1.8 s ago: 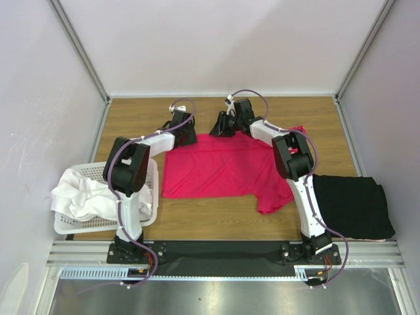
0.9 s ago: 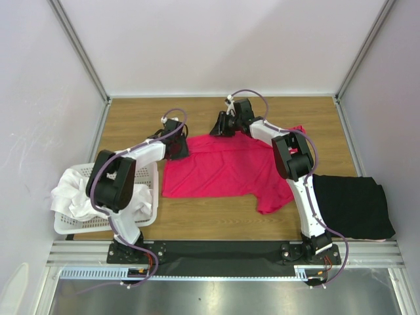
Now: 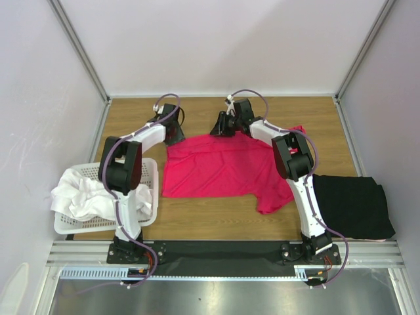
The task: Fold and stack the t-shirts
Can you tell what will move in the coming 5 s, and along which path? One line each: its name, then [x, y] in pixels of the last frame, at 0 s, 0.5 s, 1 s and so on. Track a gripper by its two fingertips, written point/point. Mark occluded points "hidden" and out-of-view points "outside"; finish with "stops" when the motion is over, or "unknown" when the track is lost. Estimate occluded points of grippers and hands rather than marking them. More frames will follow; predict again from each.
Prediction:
robot's left gripper: [174, 144]/[181, 141] [173, 138]/[179, 134] [174, 126]/[188, 124] [187, 128]/[200, 139] [194, 139]/[202, 153] [194, 139]/[203, 153] [195, 140]/[203, 153] [195, 143]/[202, 154] [194, 148]/[201, 156] [195, 150]/[198, 153] [194, 150]/[196, 153]

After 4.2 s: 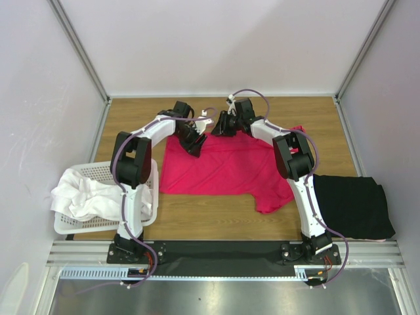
robot's left gripper: [194, 150]/[199, 157] [195, 148]/[197, 151] [194, 150]/[194, 150] [193, 153]/[193, 153] [191, 157]/[191, 158] [183, 140]/[197, 145] [173, 128]/[189, 129] [170, 137]/[183, 138] [172, 142]/[184, 145] [174, 145]/[177, 146] [166, 151]/[169, 151]

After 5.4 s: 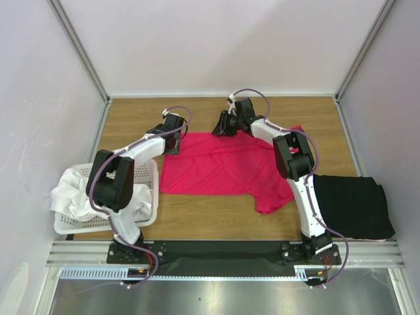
robot's left gripper: [161, 151]/[171, 152] [169, 150]/[176, 150] [165, 150]/[171, 149] [168, 146]/[171, 146] [168, 145]/[168, 145] [166, 143]/[169, 142] [175, 121]/[192, 120] [215, 114]/[229, 112] [236, 128]/[246, 125] [236, 134]/[244, 131] [235, 137]/[244, 133]
robot's right gripper: [213, 134]/[217, 135] [213, 134]/[217, 135] [213, 134]/[217, 135] [213, 134]/[217, 135] [213, 134]/[217, 135] [212, 134]/[218, 135] [221, 115]/[235, 118] [261, 117]/[275, 122] [260, 130]/[271, 133] [260, 135]/[269, 137] [263, 137]/[266, 138]

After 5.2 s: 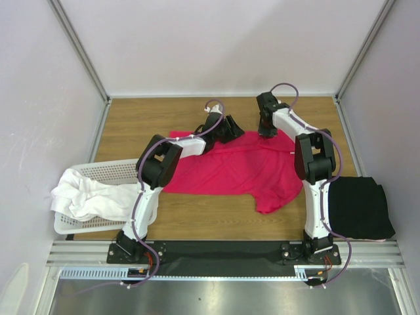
robot's right gripper: [266, 138]/[267, 138] [268, 139]/[268, 139] [265, 136]/[270, 137] [267, 136]/[269, 136] [273, 143]/[273, 143] [271, 160]/[271, 160] [269, 143]/[282, 148] [275, 139]/[287, 142] [274, 143]/[285, 145] [278, 145]/[278, 145] [287, 159]/[287, 159]

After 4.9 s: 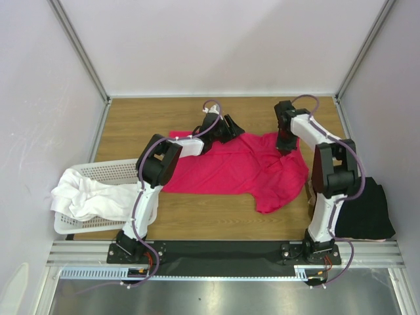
robot's left gripper: [236, 136]/[243, 132] [236, 136]/[243, 132] [236, 136]/[243, 132] [236, 136]/[243, 132] [235, 136]/[243, 132] [235, 136]/[243, 132] [235, 133]/[245, 129] [250, 122]/[260, 124] [267, 149]/[278, 155] [264, 153]/[274, 158] [264, 156]/[273, 161]
robot's right gripper: [284, 155]/[284, 155] [291, 169]/[298, 171] [287, 120]/[300, 125] [288, 129]/[298, 133] [298, 131]/[298, 131] [307, 122]/[307, 122] [299, 123]/[307, 127] [298, 125]/[305, 130] [284, 131]/[289, 135] [284, 139]/[288, 142] [285, 140]/[289, 143]

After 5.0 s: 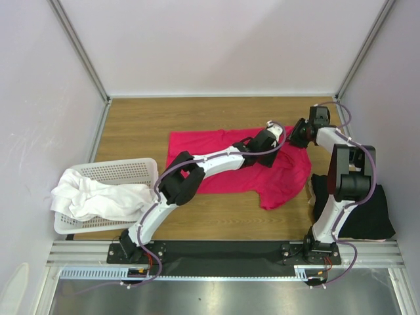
robot's left gripper: [264, 156]/[273, 161] [265, 161]/[267, 162] [263, 161]/[265, 162] [268, 151]/[274, 153] [263, 157]/[271, 161] [266, 158]/[266, 158] [263, 161]/[263, 161] [261, 161]/[261, 161] stops
robot's right gripper: [285, 140]/[289, 143] [287, 145]/[290, 147] [291, 153]/[296, 156] [290, 159]/[296, 162] [291, 160]/[297, 163] [291, 160]/[297, 164] [284, 161]/[290, 163] [282, 160]/[288, 163] [279, 162]/[285, 166] [280, 160]/[285, 167] [283, 160]/[286, 166]

